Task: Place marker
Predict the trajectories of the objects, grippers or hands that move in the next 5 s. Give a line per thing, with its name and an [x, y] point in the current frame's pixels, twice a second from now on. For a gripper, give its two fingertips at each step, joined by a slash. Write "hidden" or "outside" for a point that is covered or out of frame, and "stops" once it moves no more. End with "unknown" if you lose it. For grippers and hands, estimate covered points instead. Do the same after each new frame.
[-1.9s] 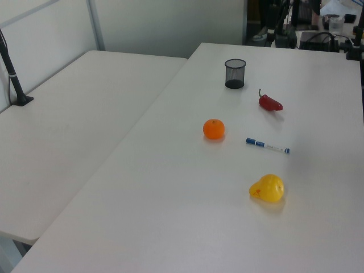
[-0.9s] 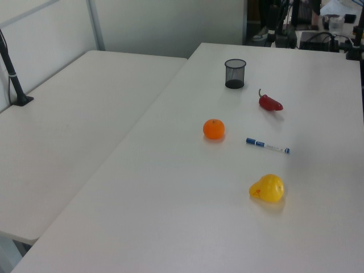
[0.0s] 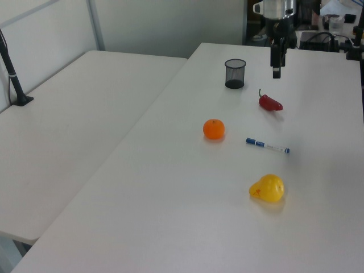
blue and white marker: [268, 146] [268, 146] [268, 146] [268, 146] [270, 143] [270, 142] [269, 139] [265, 120] [256, 89] [250, 56] [243, 34]
gripper: [281, 67]/[276, 78] [272, 101]/[265, 114] [267, 127]/[261, 142] [262, 134]/[256, 148] [259, 139]/[257, 145] [258, 140]/[257, 143] [258, 138]/[256, 141] [255, 121]/[254, 123] [246, 86]/[244, 88] [242, 52]/[239, 54] [236, 28]/[234, 29]

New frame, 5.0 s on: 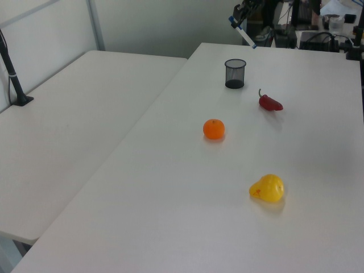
blue and white marker: [243, 32] [237, 28] [236, 37] [235, 42] [235, 49] [234, 54] [235, 64] [235, 69] stops
gripper: [236, 26]/[234, 28] [233, 19]/[230, 20] [232, 28]/[230, 29] [231, 34]/[229, 35] [231, 40]/[229, 41] [231, 46]/[229, 47] [233, 45]/[226, 48] [238, 42]/[224, 48] [238, 36]/[223, 42] [238, 33]/[224, 39] [250, 33]/[235, 39]

